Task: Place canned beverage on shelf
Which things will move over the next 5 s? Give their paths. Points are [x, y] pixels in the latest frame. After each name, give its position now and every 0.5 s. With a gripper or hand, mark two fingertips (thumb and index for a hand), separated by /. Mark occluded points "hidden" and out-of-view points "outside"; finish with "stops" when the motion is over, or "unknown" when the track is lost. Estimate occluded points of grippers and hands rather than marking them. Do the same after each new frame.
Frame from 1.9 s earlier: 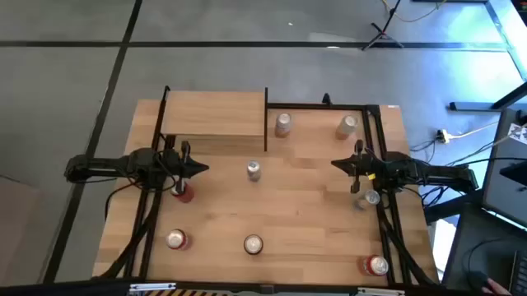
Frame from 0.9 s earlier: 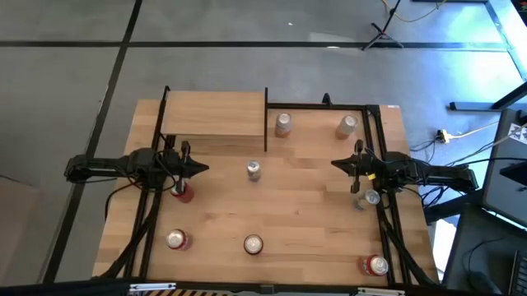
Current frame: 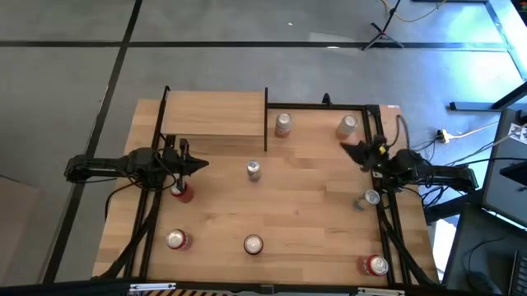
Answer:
silver and pink can: [346, 127] [346, 127] [346, 127] [346, 127] [346, 127] [346, 127] [346, 127] [346, 127] [346, 127] [344, 126] [328, 123]
robot's left gripper: [209, 163]/[209, 163] [201, 141]/[201, 141] [198, 137]/[198, 137] [193, 128]/[193, 128] [191, 126]/[191, 126] [190, 125]/[190, 125] [190, 124]/[190, 124] [189, 124]/[189, 124] [190, 125]/[190, 125] [192, 127]/[194, 131] [192, 127]/[195, 134]
robot's right gripper: [341, 141]/[341, 141] [345, 125]/[345, 125] [346, 107]/[346, 107] [347, 103]/[351, 103] [346, 108]/[361, 105] [344, 118]/[359, 114] [344, 122]/[360, 119] [342, 125]/[358, 121] [343, 124]/[357, 120] [344, 124]/[355, 120] [332, 121]/[341, 114]

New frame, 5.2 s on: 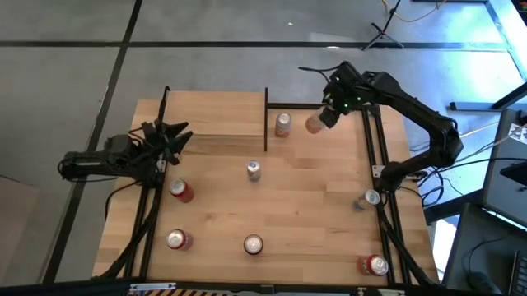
silver and pink can: [319, 121] [293, 118] [268, 120] [259, 119] [256, 116] [254, 111] [253, 107] stops
robot's left gripper: [189, 124]/[193, 132] [203, 117]/[208, 126] [227, 113]/[231, 122] [234, 112]/[238, 120] [236, 113]/[241, 122] [236, 111]/[241, 120] [202, 108]/[208, 117] [193, 108]/[199, 118] stops
robot's right gripper: [321, 118]/[330, 110] [297, 117]/[303, 106] [275, 121]/[279, 109] [265, 120]/[268, 107] [257, 115]/[261, 103] [250, 111]/[255, 99] [253, 104]/[258, 91] [250, 101]/[256, 90] [253, 106]/[258, 94] [252, 103]/[257, 91] [250, 103]/[257, 87]

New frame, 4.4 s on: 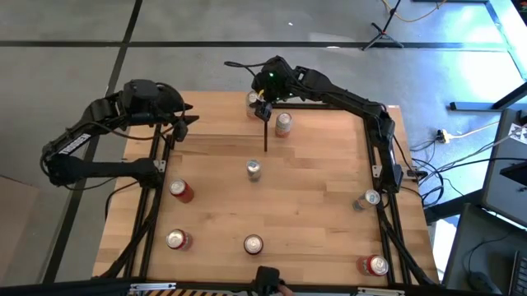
silver and pink can: [282, 125] [282, 125] [282, 125] [282, 125] [282, 125] [282, 125] [282, 125] [283, 124] [285, 118] [287, 109] [282, 113]
human hand: [273, 294]/[279, 285] outside outside outside outside outside [315, 294]/[319, 286] [314, 294]/[319, 285] outside outside outside
robot's right gripper: [252, 104]/[257, 91] [250, 104]/[257, 88] [258, 96]/[265, 79] [279, 103]/[286, 87] [290, 114]/[298, 101] [285, 121]/[293, 108] [279, 122]/[287, 109] [280, 125]/[289, 112] [282, 126]/[288, 116] [285, 111]/[291, 101] [279, 118]/[284, 105]

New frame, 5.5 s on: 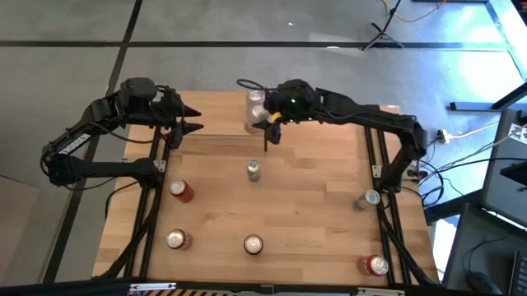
robot's left gripper: [202, 115]/[204, 126] [202, 115]/[204, 126] [202, 115]/[204, 126] [202, 115]/[204, 126] [202, 115]/[204, 126] [202, 114]/[204, 125] [220, 127]/[222, 138] [237, 156]/[239, 166] [243, 162]/[246, 176] [250, 160]/[252, 174] [257, 165]/[258, 179]
robot's right gripper: [253, 122]/[258, 108] [249, 121]/[254, 108] [250, 123]/[255, 110] [250, 122]/[255, 109] [249, 124]/[256, 105] [260, 120]/[266, 100] [290, 150]/[293, 132] [289, 170]/[291, 155] [283, 171]/[285, 157] [279, 170]/[282, 155] [272, 174]/[274, 160]

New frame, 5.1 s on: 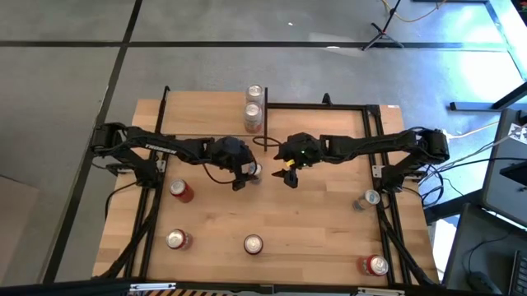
slim silver and blue can: [255, 173] [256, 173] [239, 155] [221, 130] [208, 108] [223, 99] [234, 98] stops
robot's left gripper: [258, 165]/[259, 179] [260, 166]/[261, 175] [248, 148]/[250, 159] [219, 117]/[222, 127] [206, 96]/[212, 105] [222, 87]/[228, 95] [234, 87]/[239, 95] [234, 89]/[241, 98] [229, 83]/[237, 93] [224, 96]/[226, 110] [234, 129]/[232, 145]
robot's right gripper: [272, 174]/[274, 160] [272, 174]/[273, 160] [276, 161]/[277, 145] [277, 129]/[281, 115] [284, 103]/[291, 90] [287, 104]/[294, 91] [288, 105]/[294, 91] [288, 103]/[295, 89] [288, 103]/[295, 89] [282, 121]/[287, 107] [297, 169]/[301, 155]

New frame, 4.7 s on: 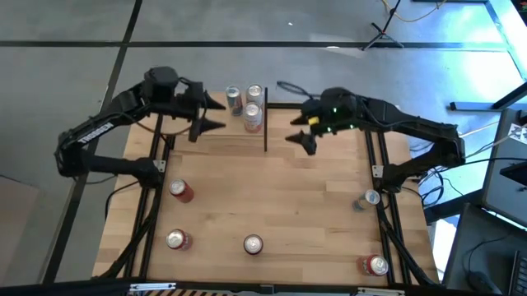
slim silver and blue can: [366, 200] [366, 200] [366, 200] [366, 200] [366, 200] [366, 200] [366, 199] [362, 199] [338, 194] [310, 187] hidden
robot's left gripper: [227, 111]/[226, 126] [236, 135]/[237, 149] [240, 142]/[244, 155] [242, 145]/[246, 159] [242, 144]/[246, 158] [242, 146]/[246, 159] [242, 145]/[246, 159] [242, 145]/[246, 159] [236, 155]/[239, 169] [223, 155]/[222, 170] [211, 156]/[210, 171]
robot's right gripper: [286, 140]/[291, 127] [313, 175]/[316, 159] [347, 177]/[354, 164] [363, 184]/[374, 174] [362, 194]/[374, 186] [364, 199]/[377, 190] [363, 201]/[376, 192] [360, 204]/[370, 197] [336, 195]/[341, 185] [295, 186]/[298, 174] [279, 188]/[281, 177]

